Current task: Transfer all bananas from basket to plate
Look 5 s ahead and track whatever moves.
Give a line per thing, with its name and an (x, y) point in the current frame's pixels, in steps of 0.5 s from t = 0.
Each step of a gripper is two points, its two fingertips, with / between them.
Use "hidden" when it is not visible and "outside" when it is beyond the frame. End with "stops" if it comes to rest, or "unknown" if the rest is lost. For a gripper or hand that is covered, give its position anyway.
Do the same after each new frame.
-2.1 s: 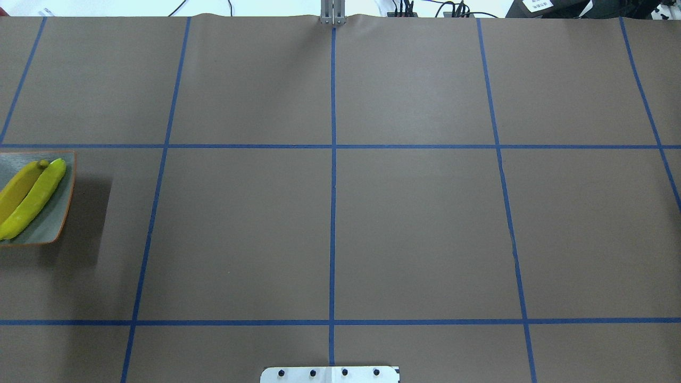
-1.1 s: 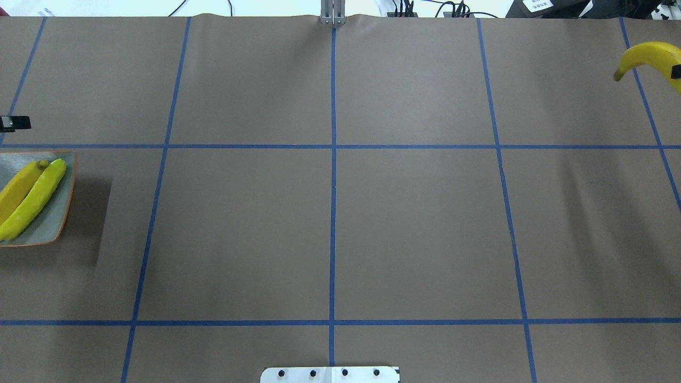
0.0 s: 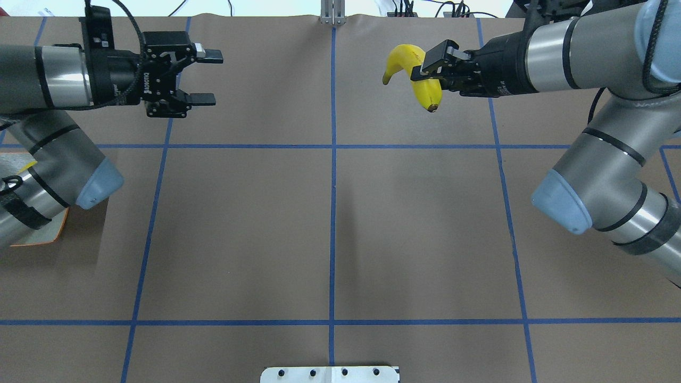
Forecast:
curved yellow banana: (416, 72) (359, 84) (343, 94) (331, 103) (337, 110) (333, 118) (324, 125) (321, 127) (312, 131) (286, 141) (217, 143)
robot's left gripper: (217, 98)/(224, 60) (272, 107)/(276, 61) (298, 118)/(301, 68) (300, 121)/(304, 71) (303, 123)/(307, 74) (307, 128)/(313, 80) (307, 129)/(313, 81) (312, 125)/(317, 90) (316, 118)/(319, 97) (303, 122)/(306, 102) (226, 129)/(232, 113)
robot's right gripper: (410, 76)/(426, 85) (352, 87)/(368, 98) (319, 99)/(336, 110) (324, 108)/(342, 116) (330, 118)/(350, 121) (325, 127)/(345, 127) (314, 136)/(335, 136) (312, 136)/(332, 135) (307, 139)/(336, 137) (321, 128)/(366, 126) (436, 92)/(476, 90)

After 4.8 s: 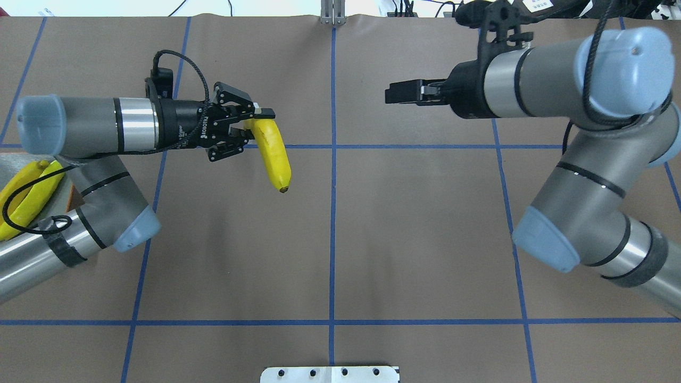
curved yellow banana: (270, 148) (129, 134) (27, 162) (3, 166) hidden hidden (6, 179) stops
robot's left gripper: (267, 132)/(271, 114) (140, 119)/(146, 105) (38, 148)/(47, 141) (5, 160)/(17, 158) outside/(1, 164) outside outside outside/(7, 162) outside/(8, 159) stops
robot's right gripper: (390, 98)/(431, 98) (496, 92)/(535, 85) (588, 108)/(624, 92) (620, 114)/(654, 97) (622, 115)/(656, 97) (622, 115)/(657, 97) (623, 115)/(657, 98) (645, 123)/(679, 104) outside outside outside

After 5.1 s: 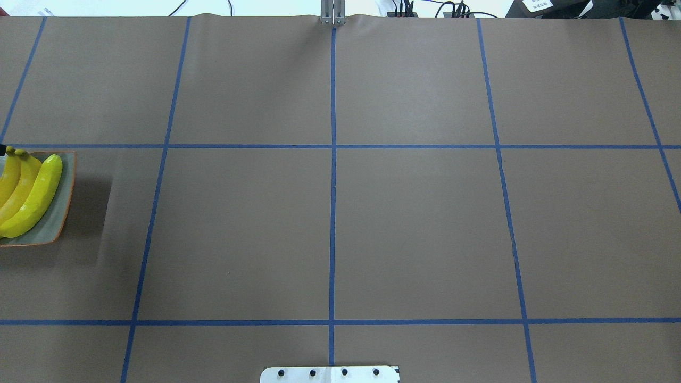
bright yellow banana: hidden hidden hidden hidden hidden hidden hidden (679, 38) (615, 43) (541, 43) (470, 54)
robot's left gripper: outside/(6, 154) outside/(3, 150) outside/(1, 148) outside outside outside/(4, 144) (24, 99)/(53, 106) (99, 91)/(127, 91) (140, 83)/(168, 76) (182, 93)/(211, 79) (227, 114)/(258, 102)
robot's right gripper: outside outside outside outside outside outside outside outside (611, 40)/(625, 49) (533, 34)/(546, 46) (466, 43)/(479, 57)

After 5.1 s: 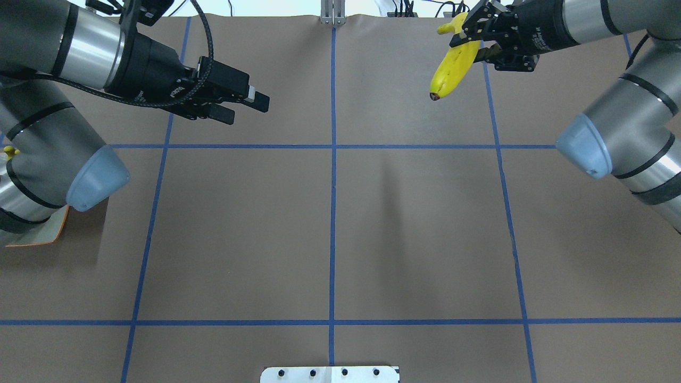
bright yellow banana: (458, 56) (398, 81) (363, 101) (341, 117) (322, 134) (310, 143) (300, 149) (296, 148) (259, 143) (158, 136) (108, 153)
robot's left gripper: (234, 118)/(266, 106) (268, 144)/(301, 137) (278, 155)/(310, 149) (281, 159)/(314, 153) (287, 163)/(321, 159) (290, 163)/(323, 159) (302, 165)/(322, 163) (304, 165)/(318, 163) (270, 160)/(283, 158) (166, 152)/(176, 151) (98, 185)/(110, 189)
robot's right gripper: (452, 44)/(466, 59) (393, 69)/(407, 84) (355, 87)/(370, 103) (339, 99)/(354, 116) (318, 117)/(333, 133) (309, 126)/(324, 142) (299, 130)/(315, 146) (296, 123)/(318, 142) (342, 73)/(380, 107) (443, 68)/(483, 90) (548, 91)/(592, 97)

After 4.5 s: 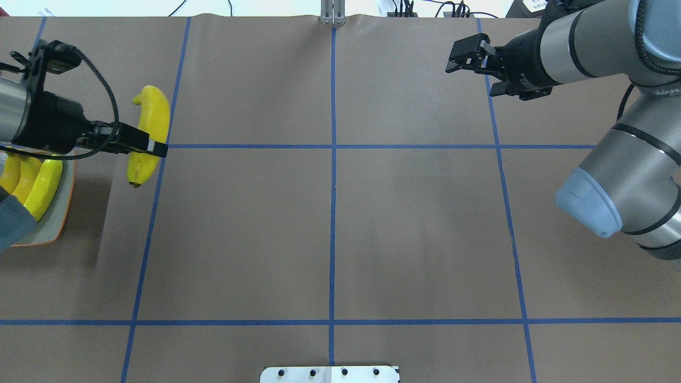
bright yellow banana: (150, 135) (104, 154) (59, 173) (40, 190) (43, 198) stops
robot's left gripper: (159, 154)/(169, 153) (95, 188)/(107, 192) (42, 204)/(55, 212) (23, 207)/(40, 220) (8, 190)/(42, 214) outside outside outside outside outside outside
robot's right gripper: (450, 70)/(490, 91) (556, 92)/(600, 97) (608, 100)/(651, 100) (611, 99)/(653, 99) (615, 96)/(658, 96) (649, 104)/outside outside outside outside outside outside

